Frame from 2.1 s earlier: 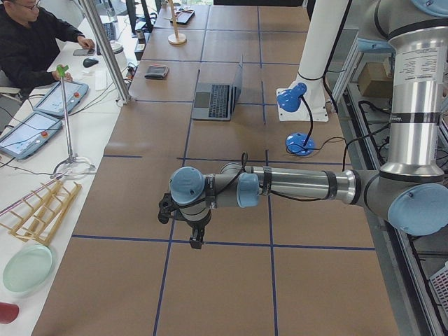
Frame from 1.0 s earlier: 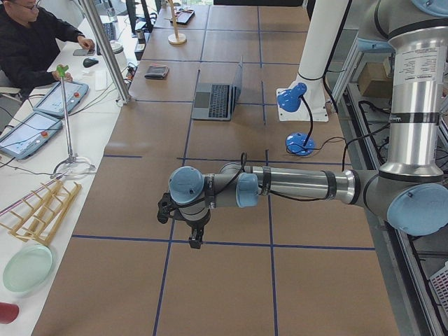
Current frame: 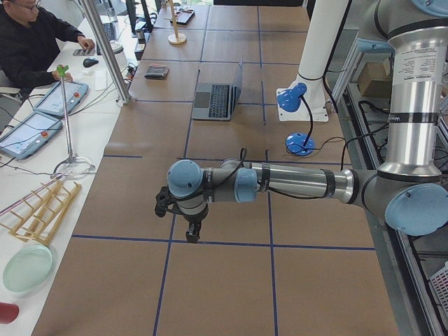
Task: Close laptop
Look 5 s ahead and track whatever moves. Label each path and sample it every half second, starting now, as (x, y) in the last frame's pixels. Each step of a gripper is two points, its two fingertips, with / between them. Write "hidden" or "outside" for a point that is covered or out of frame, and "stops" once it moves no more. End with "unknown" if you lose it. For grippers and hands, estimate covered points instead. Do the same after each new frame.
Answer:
robot's left gripper: (197, 237)/(203, 211) (188, 200)/(194, 176) (194, 144)/(196, 125) (208, 95)/(208, 94) (232, 76)/(232, 76) (251, 70)/(251, 70) (259, 71)/(259, 71) (259, 77)/(259, 77) (258, 84)/(258, 84) (253, 87)/(253, 87) (241, 85)/(241, 84)
robot's right gripper: outside outside outside (223, 4)/(223, 2) (233, 18)/(233, 18) (249, 39)/(249, 39) (262, 54)/(262, 54) (261, 66)/(261, 66) (259, 68)/(259, 68) (248, 71)/(248, 71) (236, 68)/(236, 68)

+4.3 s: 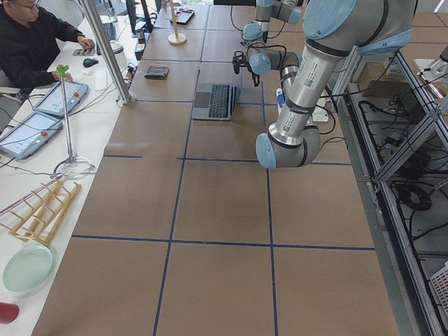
robot's left gripper: (256, 87)/(256, 86) (246, 86)/(246, 86) (234, 85)/(234, 84) (221, 88)/(221, 88) (215, 90)/(215, 90) (207, 97)/(207, 97) (204, 107)/(204, 106) (203, 110)/(203, 110) (202, 111)/(202, 107) (195, 110)/(192, 96) (188, 121)/(187, 106)
robot's right gripper: (254, 70)/(254, 70) (240, 69)/(240, 69) (230, 68)/(230, 68) (223, 70)/(223, 70) (211, 80)/(211, 80) (208, 81)/(208, 81) (205, 78)/(205, 78) (205, 76)/(205, 76) (204, 72)/(205, 71) (209, 50)/(211, 47) (218, 31)/(218, 25)

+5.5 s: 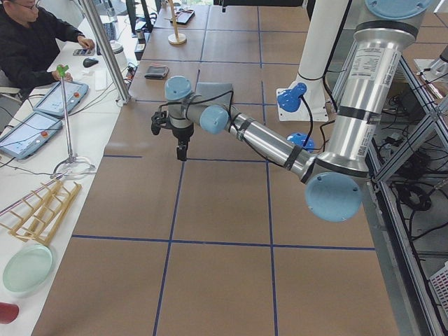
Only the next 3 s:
robot's left gripper: (184, 158)/(188, 141) (195, 216)/(200, 194) (206, 245)/(211, 220) stops
robot's right gripper: (225, 13)/(222, 7) (232, 6)/outside (232, 4)/outside (233, 2)/outside stops

